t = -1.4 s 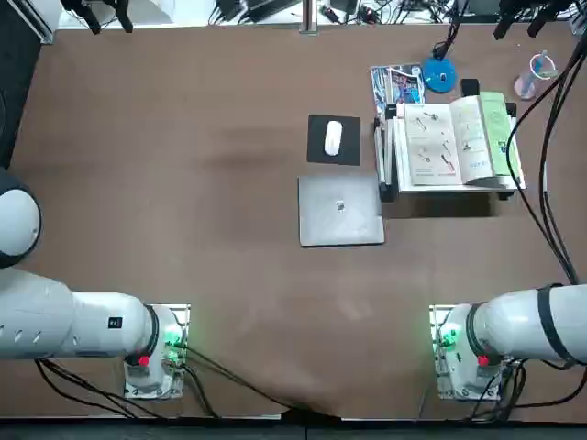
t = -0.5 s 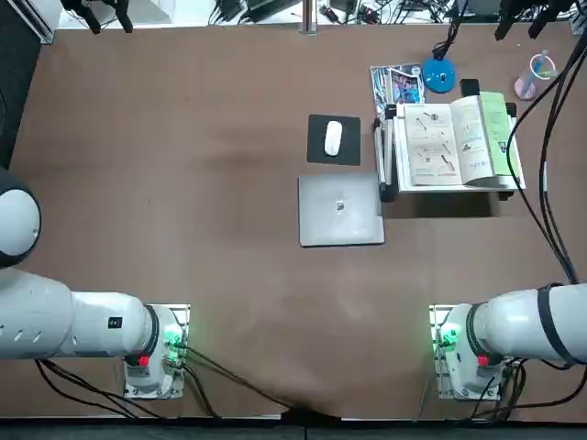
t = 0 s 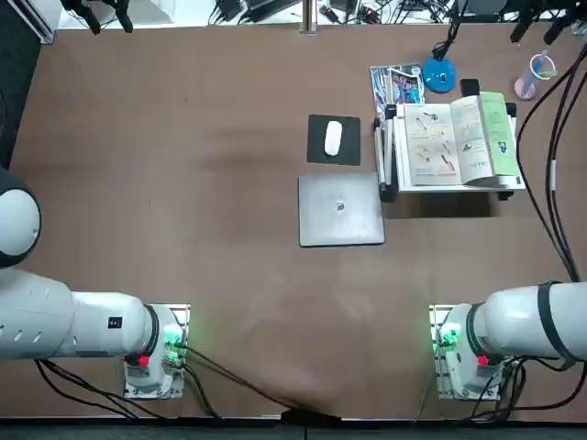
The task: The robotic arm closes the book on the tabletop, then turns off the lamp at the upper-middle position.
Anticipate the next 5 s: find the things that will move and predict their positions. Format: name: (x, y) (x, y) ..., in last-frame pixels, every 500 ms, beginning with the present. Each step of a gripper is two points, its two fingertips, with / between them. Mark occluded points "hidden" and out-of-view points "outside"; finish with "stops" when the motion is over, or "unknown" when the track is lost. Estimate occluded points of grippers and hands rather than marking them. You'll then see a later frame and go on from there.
right gripper: (514, 40)/(547, 43) (522, 61)/(546, 70) (530, 81)/(545, 97) (535, 100)/(541, 122) (522, 112)/(524, 131) (512, 121)/(514, 138) (509, 123)/(512, 137) (505, 116)/(508, 126) (501, 109)/(503, 115) (496, 100)/(499, 105) (490, 93)/(493, 98)

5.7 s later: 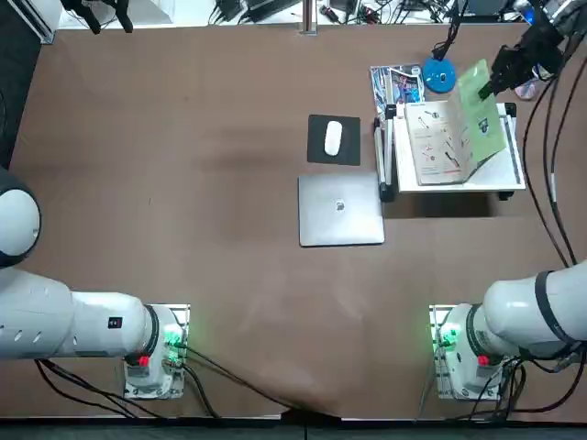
colorful paperback book: (456, 129) (448, 131) (443, 135) (442, 136) (437, 141) stops
right gripper: (480, 93)/(482, 97) (463, 95)/(466, 99) (460, 98)/(463, 101) (460, 101)/(463, 103) (455, 108)/(462, 111) (439, 113)/(453, 116) (425, 125)/(445, 124) (422, 128)/(435, 127) (414, 128)/(428, 127) (405, 123)/(422, 121) (399, 112)/(418, 112)

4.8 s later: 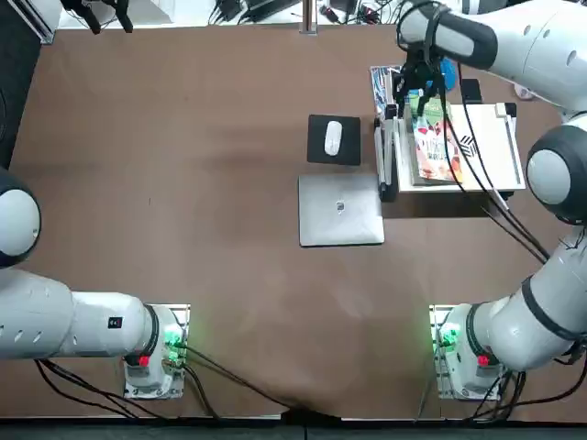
right gripper: (400, 116)/(419, 115) (397, 104)/(415, 105) (410, 105)/(427, 104) (420, 88)/(433, 86) (430, 84)/(439, 83) (440, 80)/(445, 80) stops

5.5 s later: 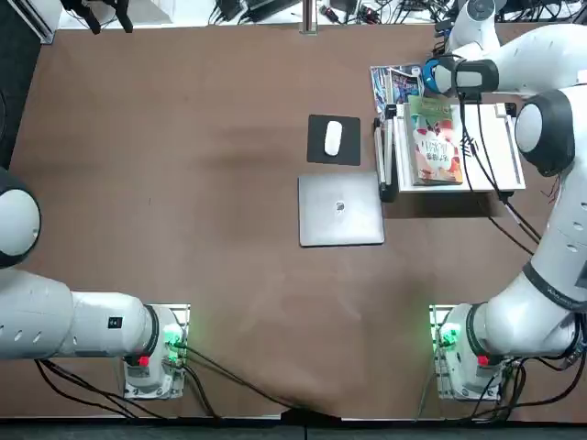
right gripper: (439, 79)/(443, 79) (439, 80)/(443, 80) (439, 80)/(443, 80) (439, 80)/(443, 80) (439, 81)/(443, 81) (439, 81)/(443, 81) (438, 80)/(442, 80) (435, 77)/(439, 77) (432, 72)/(436, 72) (433, 67)/(437, 67) (435, 63)/(439, 63)

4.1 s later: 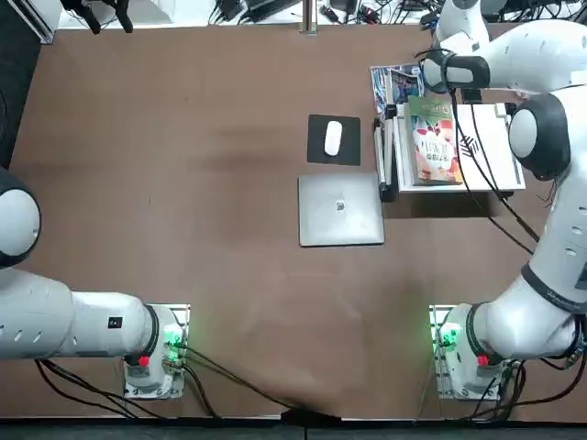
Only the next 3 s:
right gripper: (432, 71)/(436, 71) (434, 67)/(438, 67) (435, 62)/(440, 62) (441, 57)/(446, 57) (455, 52)/(461, 51) (468, 49)/(476, 48) (481, 40)/(503, 40)

